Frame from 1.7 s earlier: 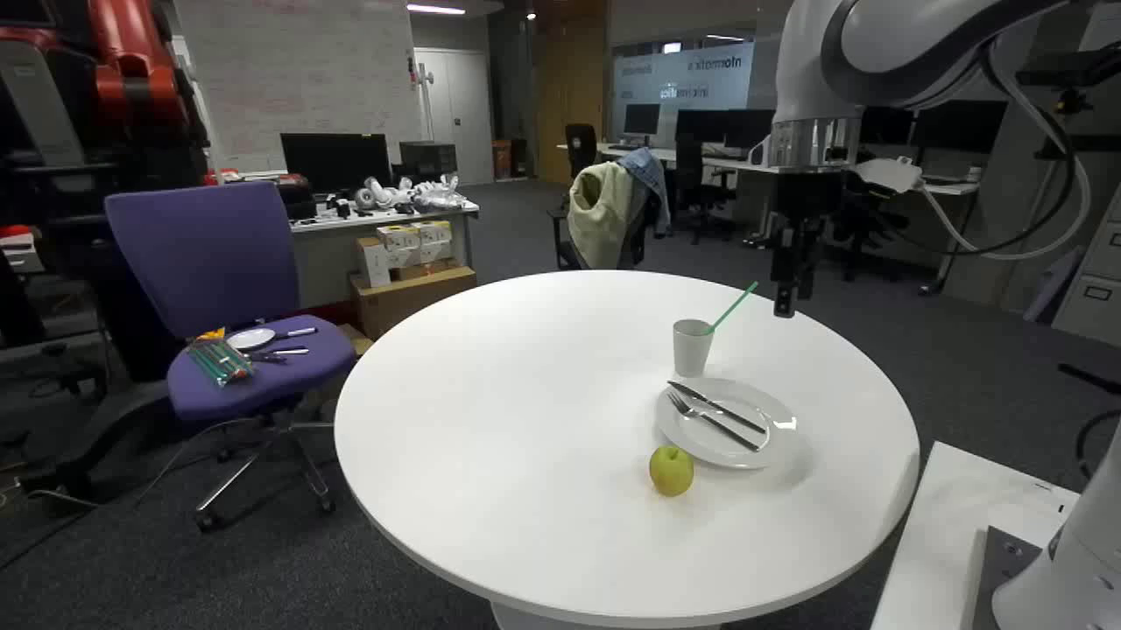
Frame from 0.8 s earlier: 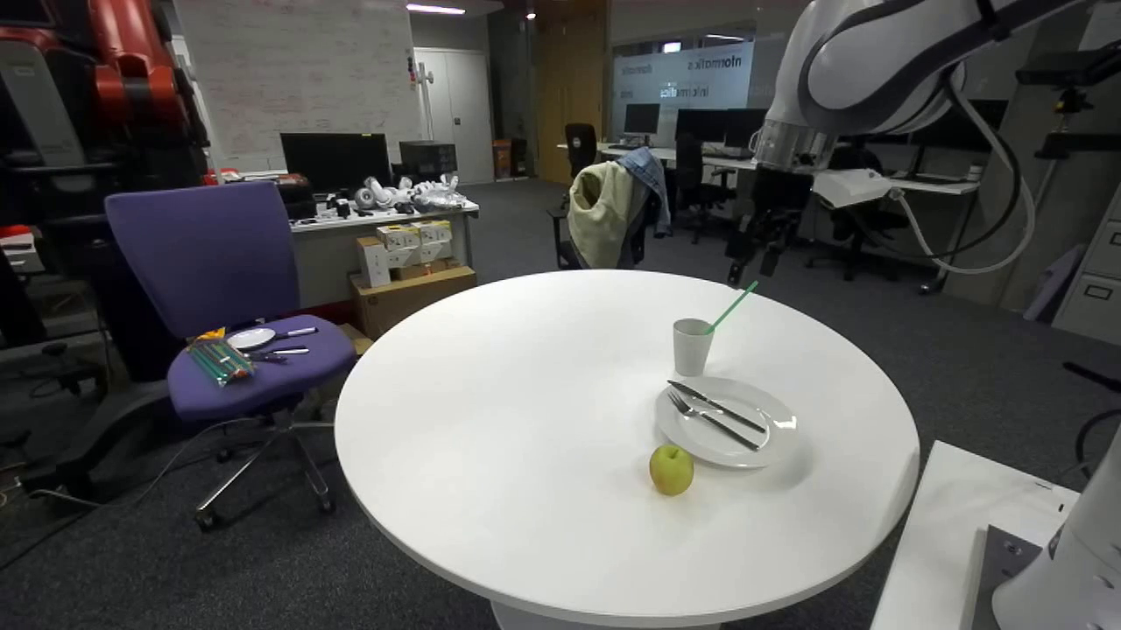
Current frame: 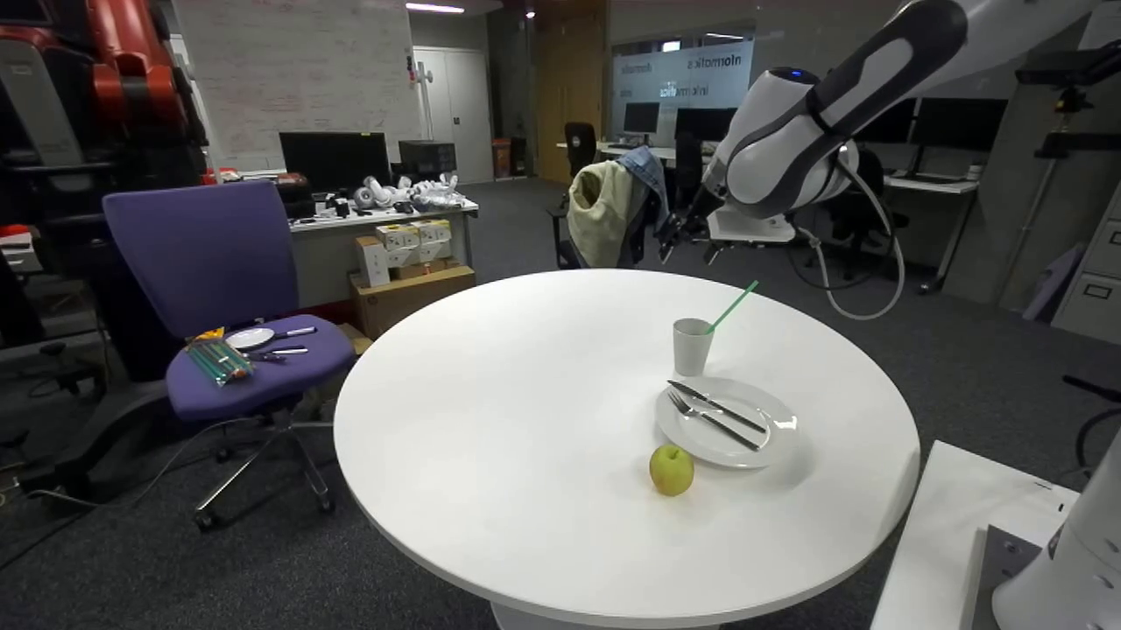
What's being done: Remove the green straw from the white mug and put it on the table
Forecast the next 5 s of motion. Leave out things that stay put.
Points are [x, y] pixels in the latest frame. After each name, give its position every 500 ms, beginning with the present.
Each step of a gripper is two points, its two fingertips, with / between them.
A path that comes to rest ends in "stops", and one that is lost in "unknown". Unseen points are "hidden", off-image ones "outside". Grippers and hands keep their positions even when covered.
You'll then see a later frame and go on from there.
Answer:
gripper: [703, 261]/[663, 260] [703, 258]/[662, 258] [720, 234]/[681, 228] [719, 204]/[680, 193] [713, 245]/[671, 239] [724, 282]/[679, 277] [746, 285]/[702, 278] [765, 293]/[721, 287] [767, 302]/[726, 295] [754, 296]/[733, 291] [739, 291]/[738, 291]

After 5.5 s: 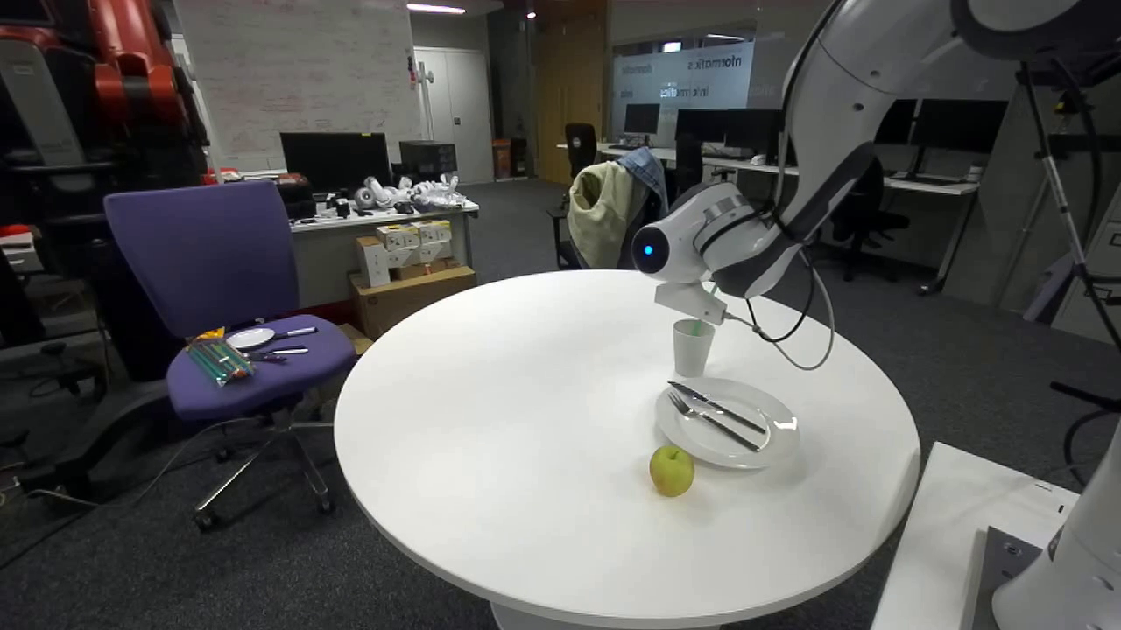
green straw: [704, 310] [731, 279] [761, 264] [778, 291] [789, 326] [812, 318] [782, 308] [748, 313] [747, 310] [768, 300] [769, 298]
gripper: [728, 263]/[728, 263] [745, 217]/[745, 217] [796, 210]/[796, 210] [793, 250]/[792, 250] [792, 295]/[791, 295] [794, 301]/[793, 301] [774, 273]/[773, 274] [739, 296]/[738, 296] [725, 303]/[725, 303] [750, 294]/[749, 294] [749, 293]/[748, 293]

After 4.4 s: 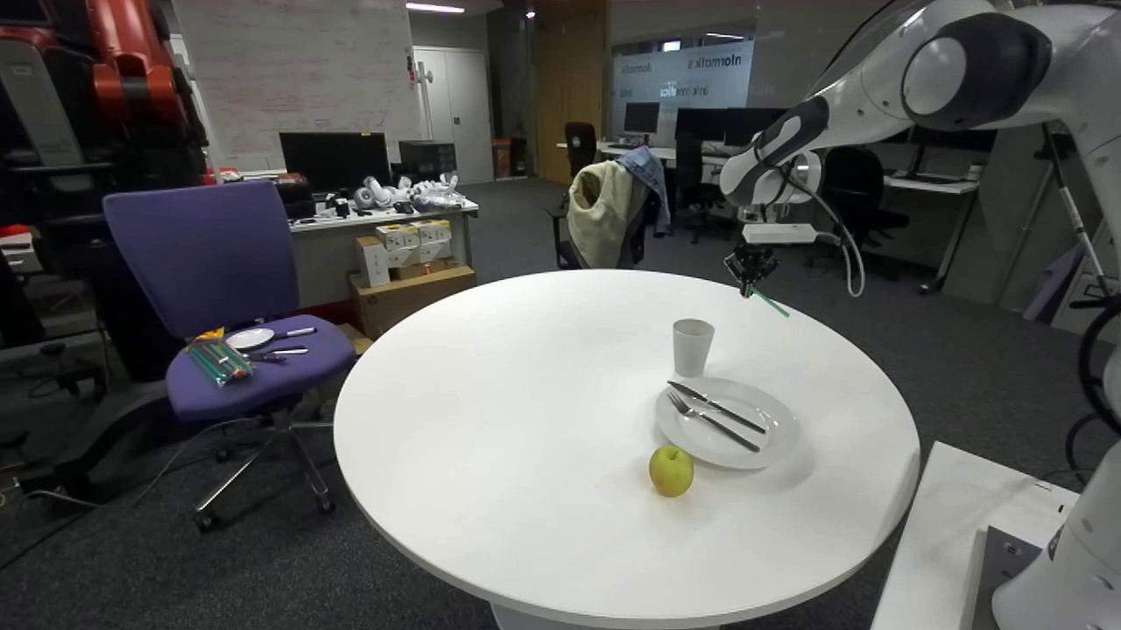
green straw: [767, 301] [769, 298] [770, 297] [766, 309] [757, 317] [748, 328] [739, 340] stops
gripper: [747, 297]/[746, 297] [749, 292]/[748, 292] [749, 295]/[748, 295] [744, 310]/[743, 310] [737, 311]/[736, 311] [726, 318]/[725, 319] [729, 317]/[714, 320] [738, 315]/[706, 321] [733, 295]/[700, 295] [736, 272]/[702, 272] [730, 276]/[696, 280]

